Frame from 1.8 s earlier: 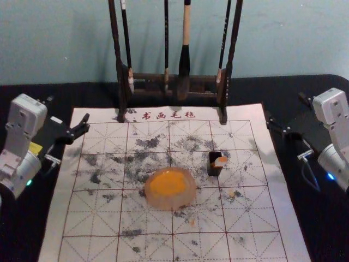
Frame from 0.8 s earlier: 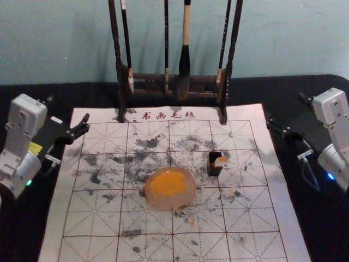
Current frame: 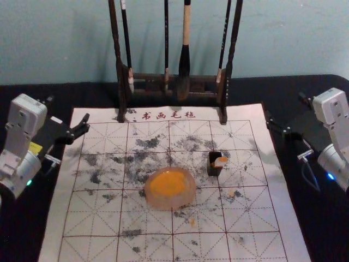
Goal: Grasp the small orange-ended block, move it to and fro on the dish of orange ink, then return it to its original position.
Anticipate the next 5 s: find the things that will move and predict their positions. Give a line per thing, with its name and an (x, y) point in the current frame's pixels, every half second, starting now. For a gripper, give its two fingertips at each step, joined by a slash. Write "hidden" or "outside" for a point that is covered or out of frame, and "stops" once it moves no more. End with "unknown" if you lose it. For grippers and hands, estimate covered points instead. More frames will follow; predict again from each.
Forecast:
robot's right gripper: (268, 111)/(300, 94) (253, 127)/(280, 102) (239, 159)/(255, 124) (223, 169)/(230, 133) (218, 172)/(220, 136) (216, 171)/(217, 136) (215, 172)/(216, 136) (215, 172)/(215, 137) (214, 167)/(215, 142) (216, 159)/(216, 150) (216, 157)/(216, 151)

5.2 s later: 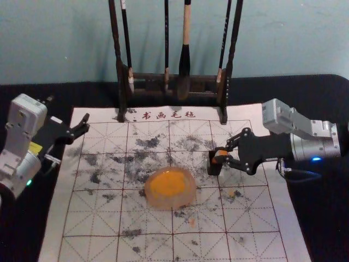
small orange-ended block: (218, 159) (218, 151) (209, 139) (190, 145) (179, 164) (179, 172) (176, 170) (175, 169) (175, 168) (178, 171) (181, 175)
robot's right gripper: (216, 156)/(216, 151) (217, 147)/(217, 141) (214, 133)/(214, 127) (188, 140)/(187, 135) (177, 159)/(176, 154) (176, 167)/(175, 162) (172, 164)/(171, 159) (169, 161)/(168, 156) (171, 163)/(170, 158) (175, 164)/(174, 159) (180, 169)/(178, 164)

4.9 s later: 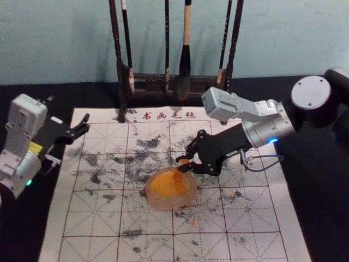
small orange-ended block: (182, 174) (179, 178) (177, 183) (169, 180) (164, 175) (169, 171) (176, 171) (179, 174) (175, 178) (171, 183) (167, 179)
robot's right gripper: (179, 168)/(178, 162) (181, 173)/(179, 167) (175, 179)/(173, 174) (165, 176)/(164, 171) (161, 170)/(159, 165) (165, 165)/(163, 160) (173, 166)/(172, 161) (177, 169)/(176, 164) (176, 177)/(174, 171) (168, 179)/(166, 174) (161, 178)/(160, 172)

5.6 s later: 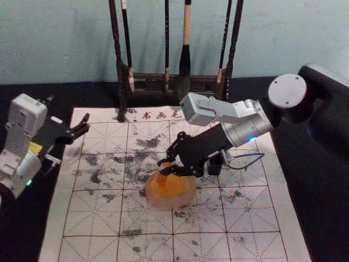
small orange-ended block: (164, 174) (172, 171) (178, 172) (178, 178) (173, 181) (166, 181) (166, 177) (167, 174) (169, 169) (170, 163) (172, 158)
robot's right gripper: (161, 171)/(159, 165) (169, 167)/(167, 161) (175, 168)/(173, 162) (177, 174)/(175, 169) (171, 181)/(169, 176) (163, 179)/(161, 174) (159, 174)/(157, 169) (162, 170)/(160, 165) (168, 167)/(167, 162) (169, 167)/(167, 162) (167, 158)/(166, 153)

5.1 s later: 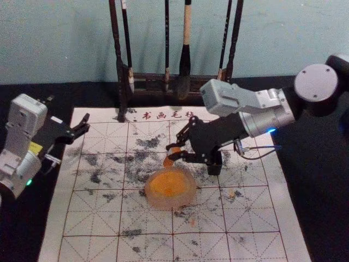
small orange-ended block: (172, 157) (196, 152) (221, 147) (223, 149) (221, 150) (219, 152) (217, 157) (217, 158) (217, 160) (217, 162) (217, 163)
robot's right gripper: (169, 155)/(167, 150) (194, 144)/(193, 138) (219, 144)/(219, 139) (221, 146)/(221, 141) (218, 145)/(218, 140) (217, 149)/(217, 143) (214, 154)/(214, 149) (214, 155)/(214, 150) (213, 158)/(213, 148) (213, 166)/(212, 140) (209, 155)/(212, 120)

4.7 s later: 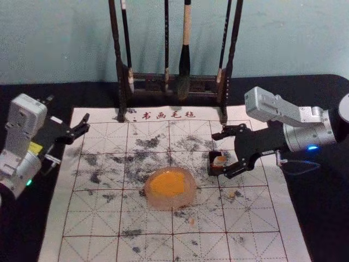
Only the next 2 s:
robot's right gripper: (213, 169)/(212, 137) (211, 118)/(224, 85) (235, 106)/(264, 83) (245, 125)/(277, 111) (246, 126)/(277, 111)

